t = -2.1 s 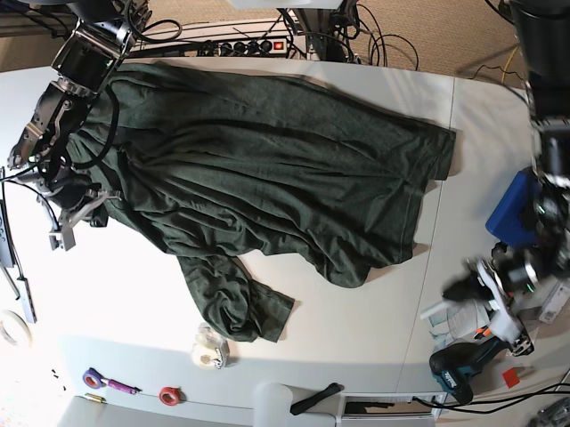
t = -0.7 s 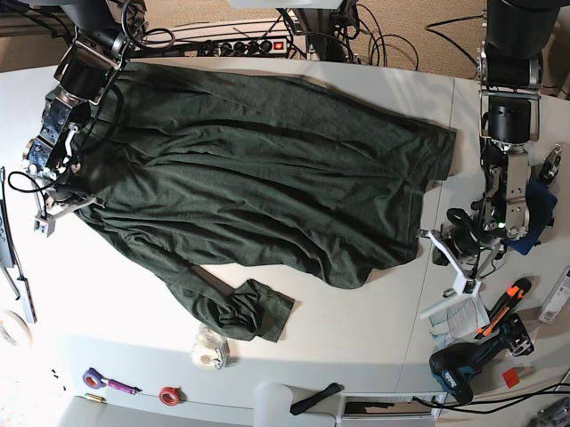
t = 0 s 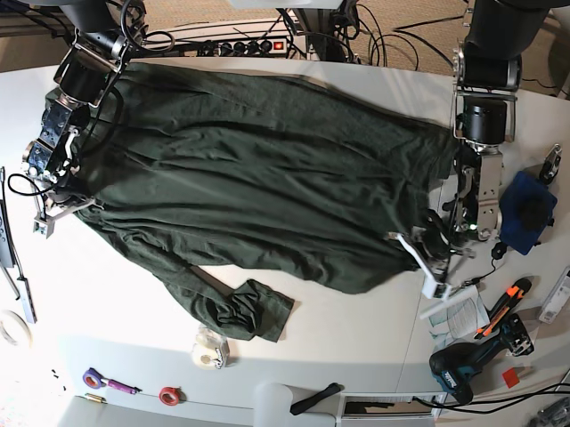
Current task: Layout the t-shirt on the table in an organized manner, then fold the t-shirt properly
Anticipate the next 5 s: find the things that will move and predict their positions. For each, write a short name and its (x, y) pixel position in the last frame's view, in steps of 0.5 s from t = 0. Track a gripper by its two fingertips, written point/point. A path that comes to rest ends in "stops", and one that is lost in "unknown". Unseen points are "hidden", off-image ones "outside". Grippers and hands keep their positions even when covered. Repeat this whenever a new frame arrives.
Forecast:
dark green t-shirt: (250, 182) (255, 184) (255, 184) (253, 184) (253, 184) (253, 184) (253, 184) (253, 184) (253, 184) (260, 189) (259, 185)
robot's left gripper: (409, 267)/(408, 267) (416, 275)/(394, 270) (480, 353)/(460, 350) (496, 343)/(475, 339) (490, 337)/(470, 333) (448, 312)/(427, 309) (443, 279)/(422, 278) (420, 279)/(400, 276) (413, 276)/(394, 274) (411, 294)/(410, 294) (427, 284)/(426, 284)
robot's right gripper: (78, 200)/(78, 200) (82, 203)/(72, 198) (60, 254)/(45, 247) (100, 243)/(89, 236) (114, 239)/(103, 233) (123, 227)/(123, 226) (123, 228)/(123, 228) (123, 228)/(123, 228) (123, 228)/(123, 228) (130, 234)/(130, 234) (126, 212)/(125, 212)

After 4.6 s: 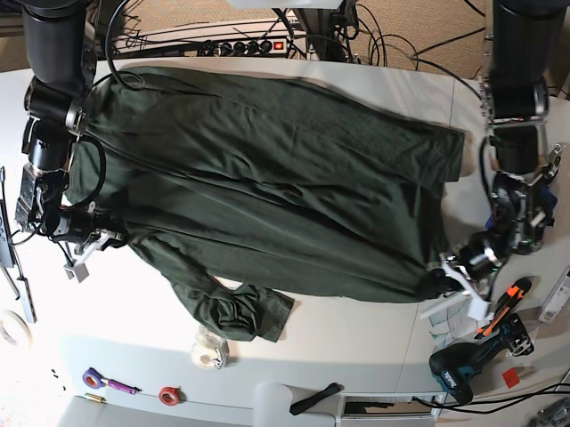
dark green t-shirt: (261, 190) (258, 183) (255, 176) (252, 169) (252, 163) stops
robot's left gripper: (422, 298)/(421, 298) (431, 284)/(431, 284) (445, 253)/(444, 253) (432, 197)/(432, 197) (434, 194)/(434, 194) (451, 231)/(443, 229) (516, 290)/(509, 287) (507, 280)/(499, 277) stops
robot's right gripper: (129, 233)/(128, 233) (115, 211)/(114, 211) (88, 191)/(87, 191) (81, 180)/(80, 180) (70, 166)/(69, 166) (72, 182)/(60, 181) (94, 247)/(84, 246) (215, 276)/(199, 283) (198, 271)/(183, 277) (190, 270)/(167, 277) (180, 273)/(179, 273)

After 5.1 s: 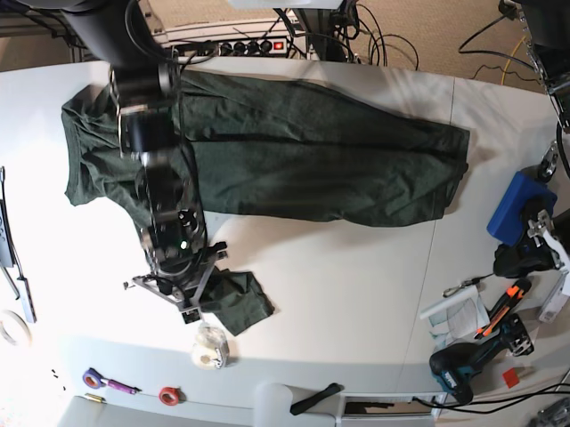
dark green t-shirt: (252, 163) (258, 157) (258, 155) (258, 155) (258, 155) (259, 154) (261, 154) stops
robot's left gripper: (509, 278)/(500, 276) (511, 278)/(501, 277) (511, 279)/(502, 277) (507, 277)/(498, 275) (451, 254)/(443, 253) (450, 254)/(442, 253) (450, 253)/(442, 252) (450, 253)/(442, 252) (450, 253)/(442, 252) (451, 254)/(442, 253) (471, 252)/(459, 251)
robot's right gripper: (180, 278)/(179, 278) (219, 205)/(217, 206) (264, 152)/(262, 153) (244, 208)/(221, 220) (180, 253)/(167, 245) (243, 250)/(242, 249) (257, 288)/(256, 288) (380, 199)/(379, 200) (416, 181)/(416, 182) (417, 180)/(415, 184) (351, 257)/(329, 273)

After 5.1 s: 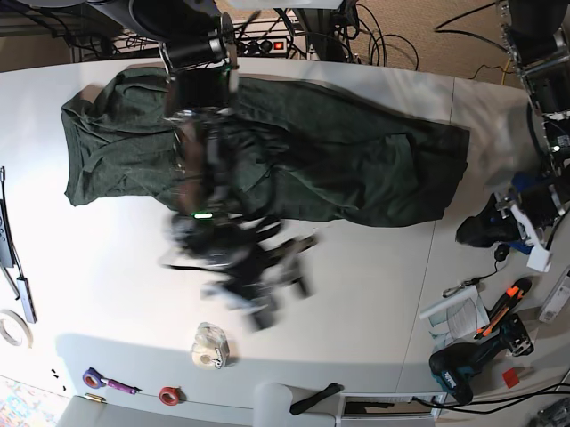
dark green t-shirt: (260, 149) (260, 149) (260, 149) (253, 149) (253, 149) (253, 149) (239, 146) (224, 144) (209, 143) (203, 142) (201, 142)
robot's left gripper: (474, 246)/(464, 244) (480, 175)/(466, 173) (449, 172)/(433, 168) (421, 170)/(407, 163) (424, 178)/(410, 173) (417, 180)/(406, 178) (394, 178)/(392, 177) (331, 192)/(330, 190) (260, 156)/(258, 153) (231, 159)/(229, 155) (220, 151)/(213, 136)
robot's right gripper: (312, 279)/(288, 292) (175, 273)/(153, 274) (94, 218)/(78, 215) (89, 204)/(73, 201) (89, 204)/(73, 201) (89, 204)/(74, 201) (83, 199)/(67, 195) (78, 194)/(61, 189) stops

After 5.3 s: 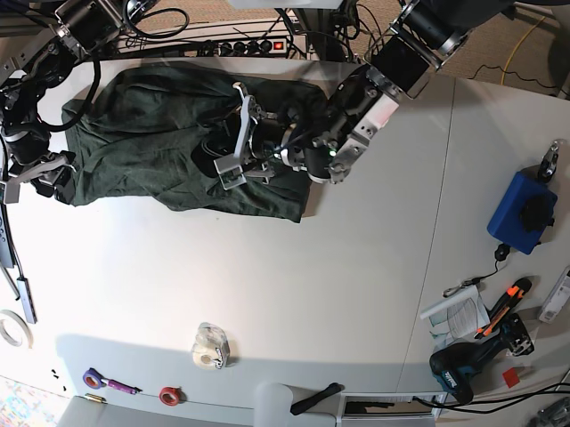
dark green t-shirt: (200, 142) (199, 142) (199, 142) (199, 142) (199, 142) (199, 142) (199, 142) (200, 142) (202, 142) (204, 142) (221, 140)
robot's left gripper: (208, 142)/(202, 124) (196, 155)/(189, 138) (182, 142)/(177, 124) (213, 202)/(213, 201) (300, 208)/(300, 207) (288, 198)/(288, 197) (280, 199)/(278, 196) (280, 199)/(278, 196) (280, 199)/(278, 196) (280, 199)/(278, 196) (299, 199)/(298, 197)
robot's right gripper: (76, 194)/(59, 189) (76, 194)/(59, 189) (76, 194)/(59, 189) (64, 193)/(46, 188) (22, 187)/(3, 176) (52, 148)/(49, 134) (95, 159)/(91, 148) (98, 161)/(93, 150) (109, 151)/(98, 145) (126, 139)/(124, 138) (142, 140)/(140, 140)

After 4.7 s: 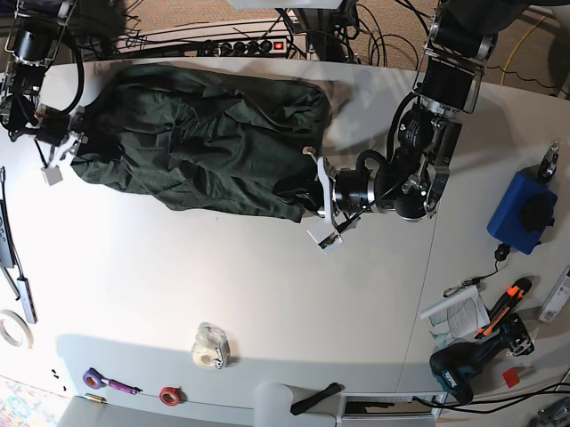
dark green t-shirt: (206, 141) (231, 139) (248, 138) (252, 142) (256, 145) (259, 149) (261, 150) (261, 150) (261, 150) (268, 153) (273, 157)
robot's left gripper: (280, 199)/(278, 196) (297, 191)/(295, 189) (294, 193)/(292, 191) (294, 193)/(292, 191) (294, 193)/(292, 191) (299, 188)/(298, 186) (320, 201)/(318, 199) (321, 204)/(319, 202) stops
robot's right gripper: (127, 141)/(126, 140) (173, 132)/(172, 133) (237, 132)/(235, 134) (248, 194)/(246, 195) (287, 198)/(283, 199) (332, 195)/(312, 208) (262, 194)/(231, 203) (210, 166)/(183, 168) (230, 151)/(205, 155) (269, 138)/(266, 139) (318, 151)/(315, 153)

